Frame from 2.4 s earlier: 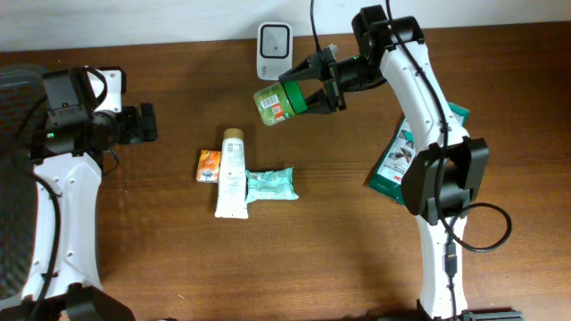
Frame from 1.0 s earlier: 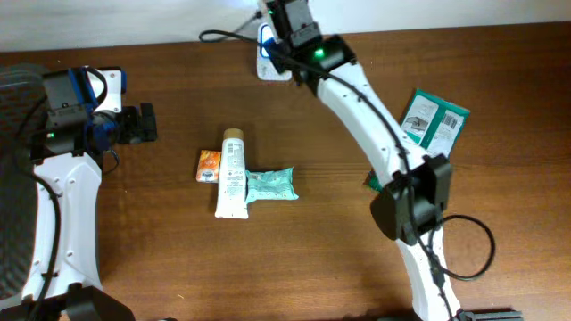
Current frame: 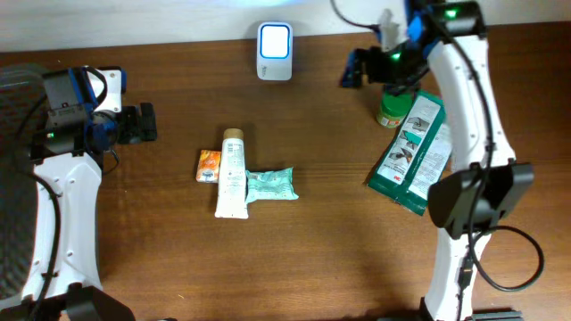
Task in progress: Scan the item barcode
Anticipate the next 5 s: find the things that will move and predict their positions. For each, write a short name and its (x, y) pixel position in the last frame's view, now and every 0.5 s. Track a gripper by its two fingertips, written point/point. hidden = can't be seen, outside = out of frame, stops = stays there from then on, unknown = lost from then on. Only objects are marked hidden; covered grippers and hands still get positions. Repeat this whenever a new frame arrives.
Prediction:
mint green wipes packet: (271, 185) (271, 185) (273, 177) (302, 124) hidden (284, 17) (290, 19) (327, 68) (390, 138) (393, 138) (395, 138)
robot's right gripper: (342, 84)/(380, 89) (280, 177)/(293, 178) (282, 168)/(282, 169) (319, 116)/(319, 116) outside (277, 15)/(277, 14) (285, 14)/(285, 14) (335, 91)/(336, 91) (400, 120)/(423, 125) (270, 140)/(300, 141) (223, 182)/(234, 182)

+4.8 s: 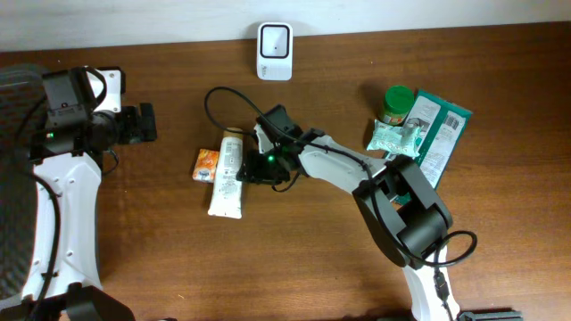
mint green wipes packet: (394, 138) (396, 138) (396, 138) (396, 138) (396, 138) (396, 138) (396, 138) hidden hidden (416, 133) (416, 133)
white tube with gold cap: (228, 174) (262, 175) (259, 167) (251, 135) (269, 119) (287, 35) (289, 40) (335, 107) (373, 152) (386, 156) (391, 157)
flat green and white package: (419, 151) (419, 151) (419, 151) (419, 151) (419, 151) (419, 151) (419, 151) (419, 151) (424, 150) (433, 150) (436, 150)
robot's right gripper: (238, 179)/(251, 180) (262, 179)/(263, 179) (265, 190)/(272, 188) (251, 154)/(251, 154) (267, 134)/(268, 134) (295, 43)/(296, 43) (308, 60)/(309, 59) (344, 133)/(344, 133) (383, 165)/(398, 165) (228, 137)/(252, 136) (196, 158)/(207, 157)

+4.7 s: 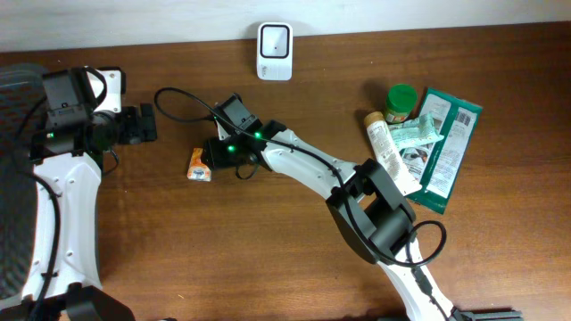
small orange tissue pack: (201, 164) (200, 169) (245, 170) (268, 163) (254, 150) (303, 110) (312, 71) (302, 39) hidden (281, 30) hidden
robot's right gripper: (204, 159)/(219, 156) (202, 164)/(209, 163) (272, 162)/(272, 162) (280, 178)/(290, 178) (268, 176)/(269, 176) (309, 124)/(309, 124) (321, 96)/(321, 96) (297, 37)/(297, 37) (289, 39)/(289, 38) (295, 48)/(295, 48) (408, 103)/(411, 104)

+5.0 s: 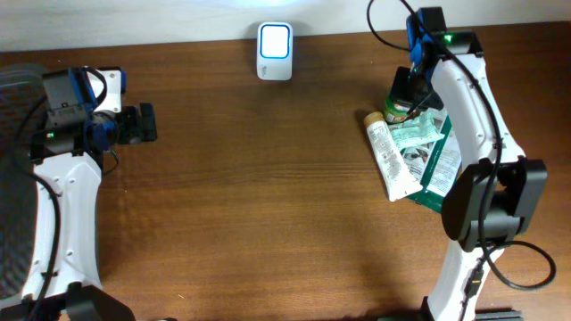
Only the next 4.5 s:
robot's left gripper: (106, 119)/(154, 116) (106, 119)/(154, 116) (106, 119)/(154, 116) (106, 119)/(154, 116) (106, 119)/(154, 116) (106, 119)/(154, 116) (107, 119)/(154, 116) (90, 148)/(149, 146) (127, 205)/(179, 204) (128, 208)/(179, 206)
robot's right gripper: (408, 103)/(411, 104) (396, 88)/(424, 96) (362, 140)/(415, 133) (386, 113)/(443, 106) (383, 204)/(428, 191) (382, 198)/(427, 185) stops

